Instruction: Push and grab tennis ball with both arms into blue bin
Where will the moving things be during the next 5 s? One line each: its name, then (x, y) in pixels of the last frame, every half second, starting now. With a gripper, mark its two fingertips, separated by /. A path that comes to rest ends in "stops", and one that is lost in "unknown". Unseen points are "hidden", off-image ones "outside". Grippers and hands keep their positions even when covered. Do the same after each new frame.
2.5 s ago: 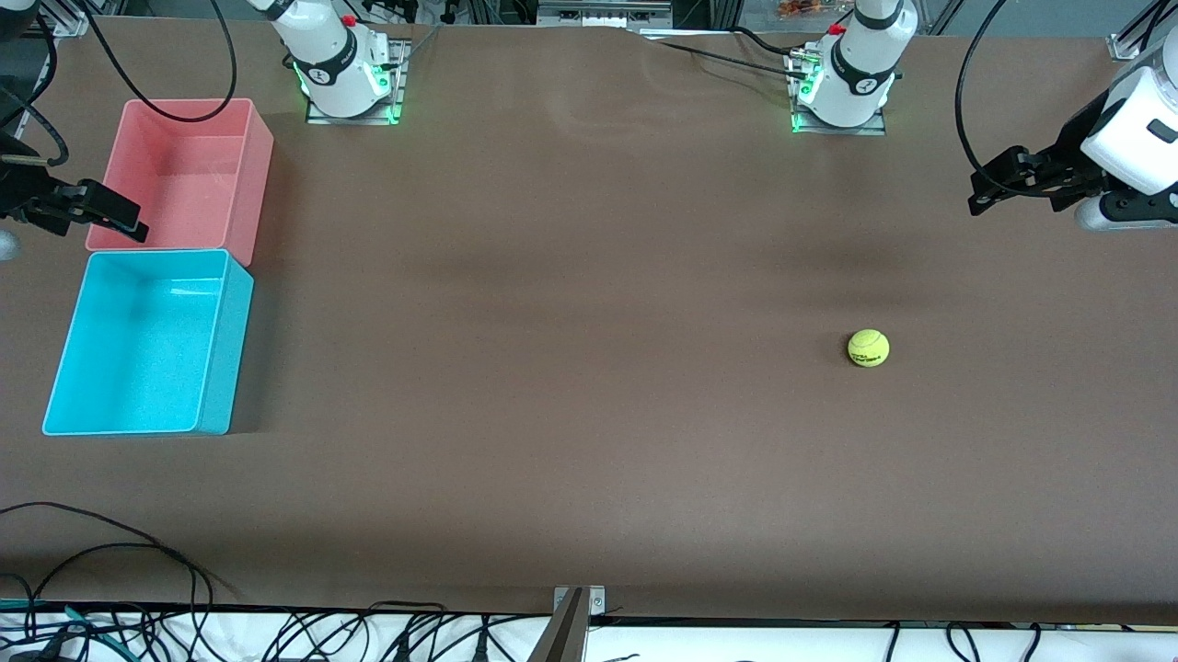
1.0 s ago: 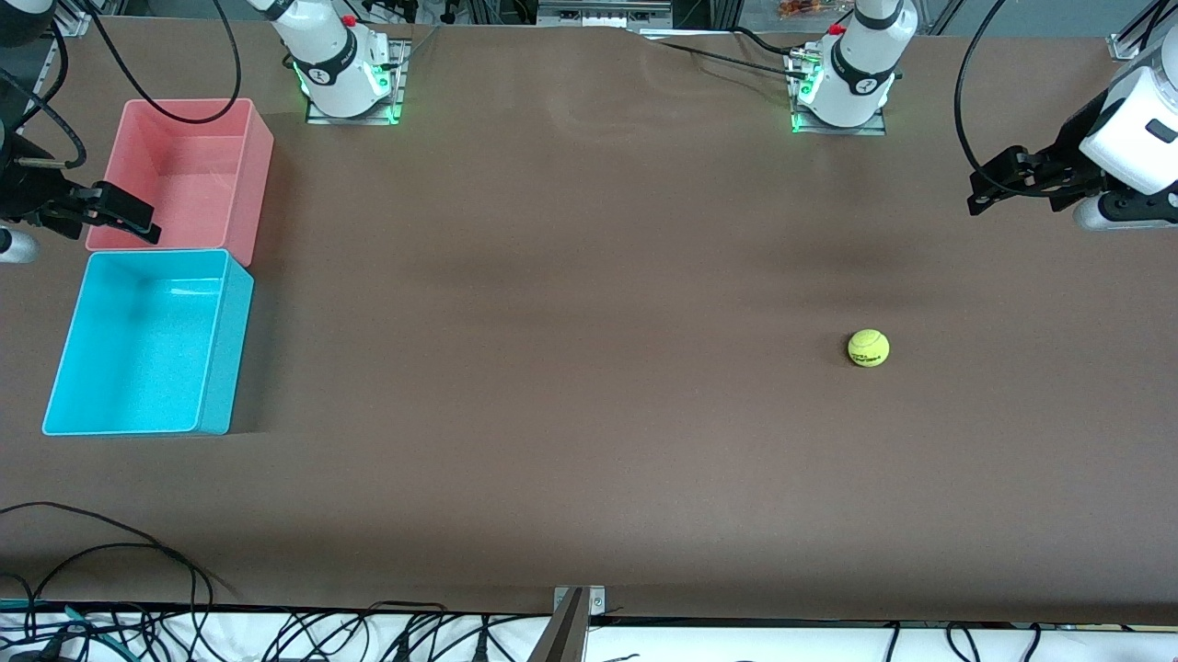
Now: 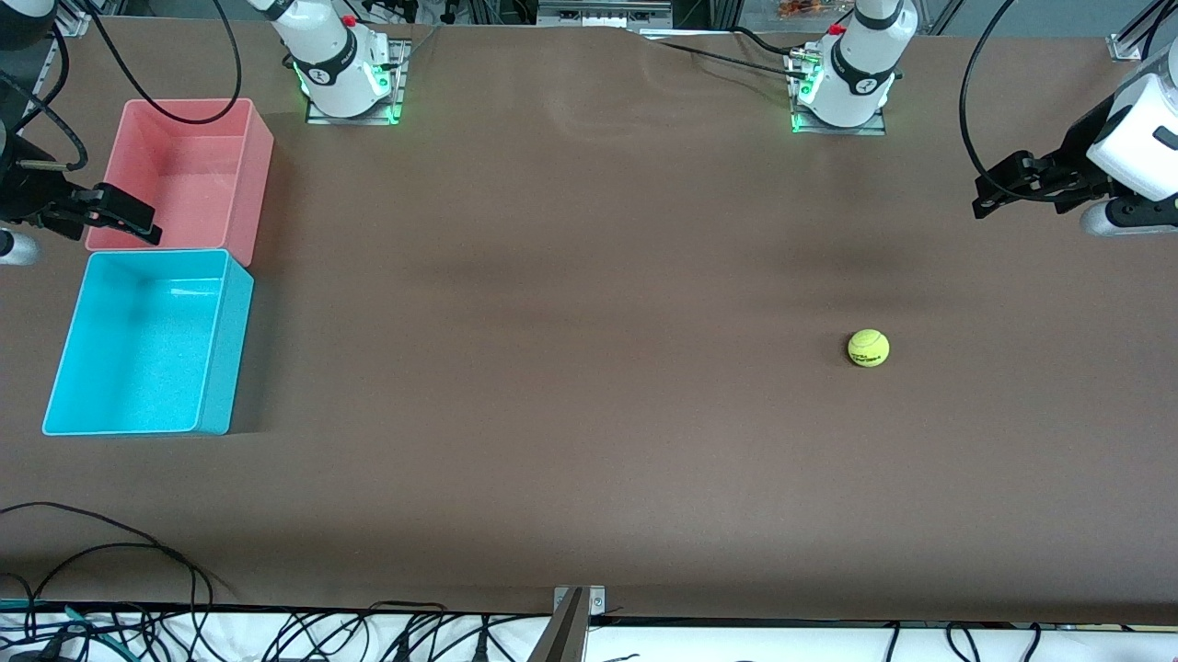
robot's left gripper: (979, 209)/(1053, 204) (979, 224)/(1052, 219) (958, 256)/(1027, 251) (942, 274)/(1008, 268) (934, 274)/(999, 274) (951, 269)/(1011, 293) (977, 288)/(1000, 312) (971, 288)/(984, 315) (962, 301)/(964, 305) (947, 323)/(948, 325) (933, 336)/(933, 336)

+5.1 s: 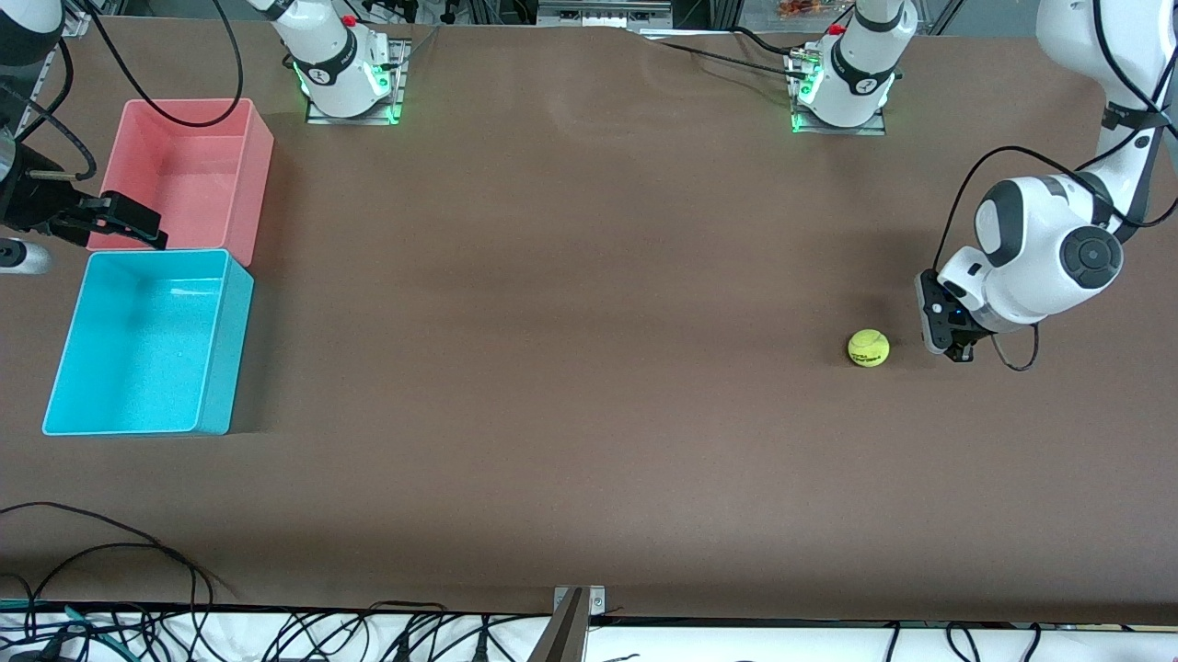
yellow tennis ball: (867, 348) (867, 348) (867, 348) (867, 348) (863, 348) (805, 358) (720, 373) (655, 385) (604, 394) (553, 402) (530, 400)
robot's left gripper: (930, 337)/(930, 338) (912, 342)/(912, 343) (904, 346)/(904, 346) (890, 348)/(890, 349) (889, 351)/(890, 352) (820, 349)/(820, 349) (823, 351)/(823, 351) (843, 348)/(844, 350) (871, 319)/(886, 344) (888, 290)/(918, 336) (921, 270)/(961, 315)
robot's right gripper: (89, 240)/(160, 243) (89, 240)/(160, 243) (90, 241)/(161, 244) (92, 243)/(163, 246) (93, 243)/(163, 246) (92, 243)/(163, 246) (92, 243)/(163, 246) (97, 246)/(168, 248) (153, 292)/(215, 292) (234, 354)/(287, 355) (313, 381)/(363, 384)

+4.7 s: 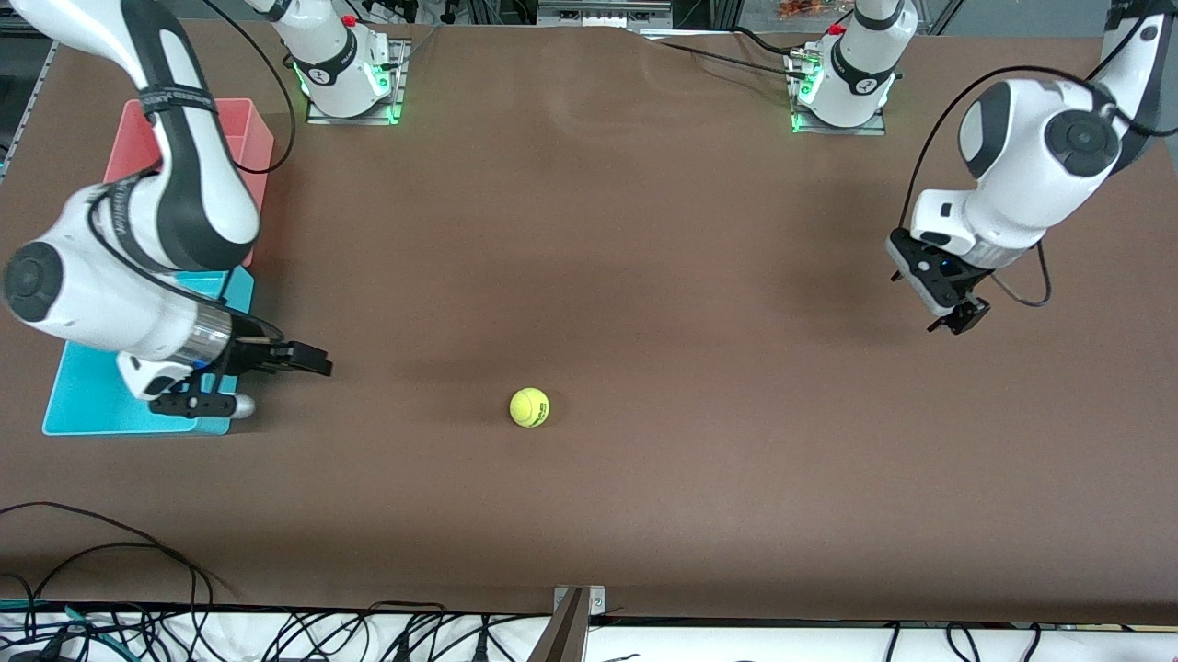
yellow tennis ball: (528, 406) (532, 394) (535, 385) (536, 384) (536, 384) (536, 384) (536, 384) (536, 384) (535, 385) (533, 388) (510, 387)
robot's left gripper: (901, 280)/(935, 326) (940, 261)/(984, 306) (970, 232)/(1019, 279) (1005, 208)/(1059, 258) (1018, 205)/(1075, 255) (1030, 195)/(1097, 239) (1024, 171)/(1101, 199) (1000, 158)/(1079, 177) (987, 161)/(1067, 175) (991, 163)/(1070, 177) (976, 170)/(1053, 186)
robot's right gripper: (276, 369)/(327, 371) (344, 388)/(392, 393) (428, 392)/(475, 399) (483, 388)/(531, 384) (489, 389)/(537, 381) (497, 385)/(544, 377) (509, 383)/(556, 375) (510, 388)/(556, 380) (516, 392)/(557, 386) (521, 394)/(553, 389) (495, 395)/(528, 391)

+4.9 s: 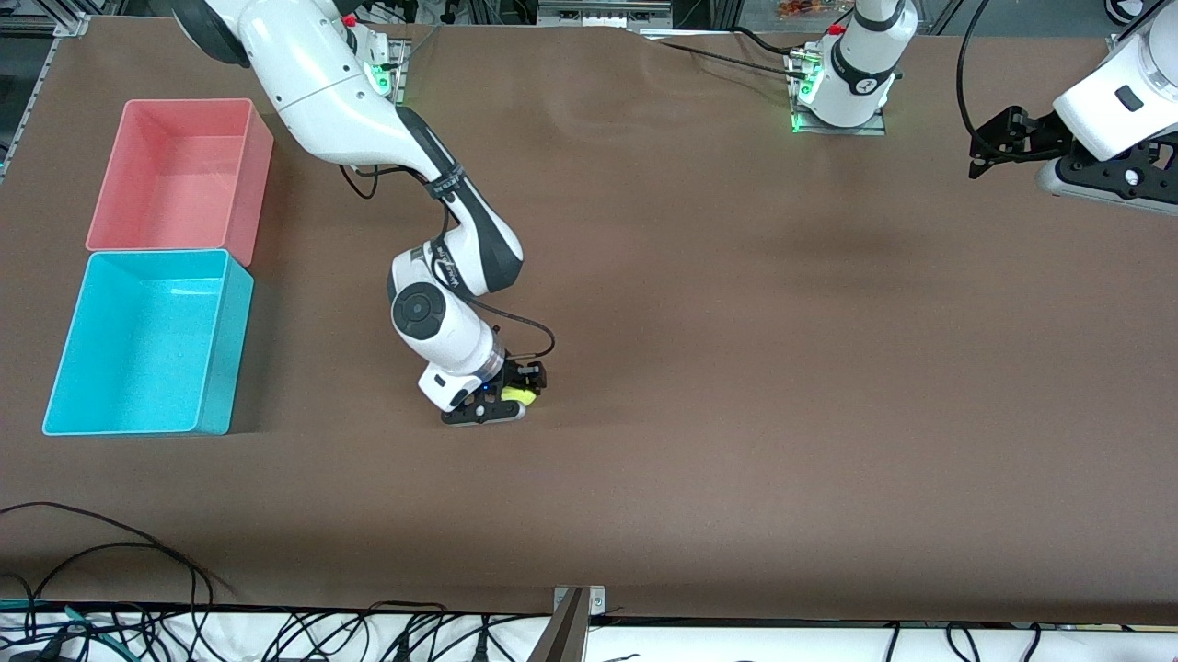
yellow tennis ball: (519, 388) (463, 385) (382, 376) (299, 366) (216, 357) (176, 342) (150, 333) (147, 332) (146, 329) (145, 324) (147, 317)
robot's right gripper: (502, 395)/(535, 391) (443, 389)/(479, 387) (359, 376)/(397, 373) (264, 375)/(302, 371) (198, 362)/(236, 357) (145, 348)/(182, 342) (133, 339)/(170, 334) (135, 336)/(171, 332) (130, 334)/(165, 330) (132, 328)/(166, 323) (131, 322)/(165, 318)

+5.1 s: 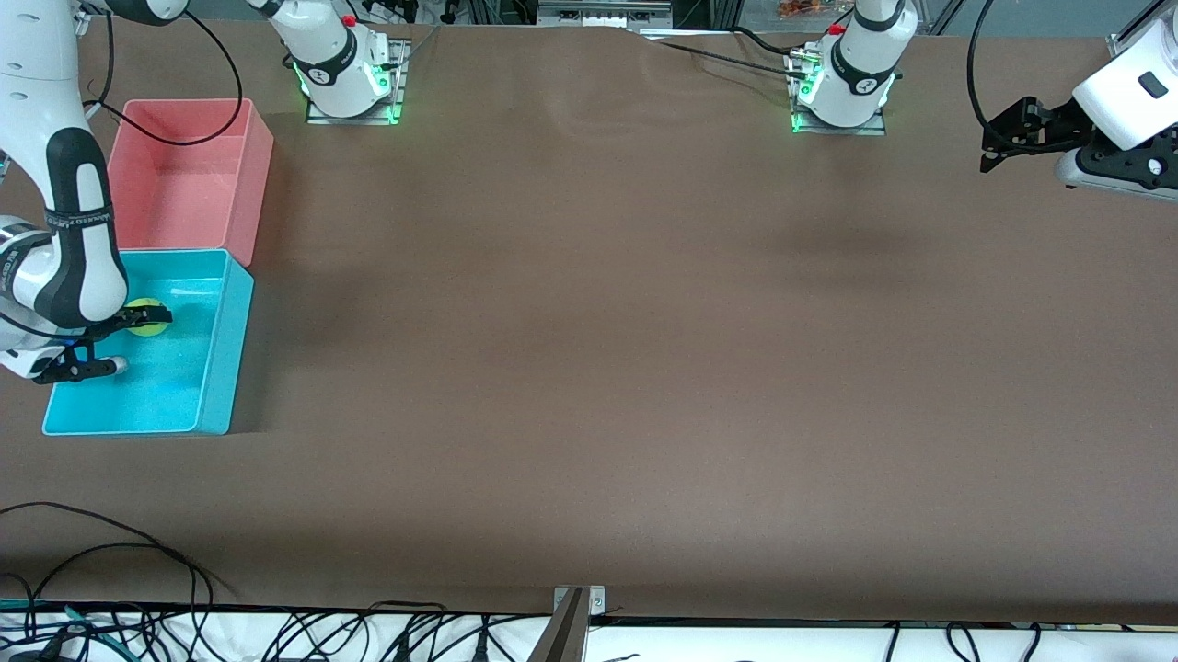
robot's left gripper: (987, 164)/(1066, 178) (987, 164)/(1066, 178) (987, 164)/(1066, 178) (987, 164)/(1066, 178) (987, 164)/(1066, 178) (987, 164)/(1066, 178) (986, 164)/(1065, 178) (984, 163)/(1062, 178) (983, 163)/(1062, 178) (964, 158)/(1042, 175) (979, 162)/(1057, 177)
robot's right gripper: (132, 321)/(166, 317) (134, 319)/(168, 315) (124, 320)/(171, 314) (121, 319)/(169, 313) (99, 320)/(150, 314) (58, 335)/(116, 325) (63, 345)/(121, 329) (69, 329)/(133, 310) (80, 292)/(149, 275) (69, 236)/(144, 231) (72, 202)/(144, 209)

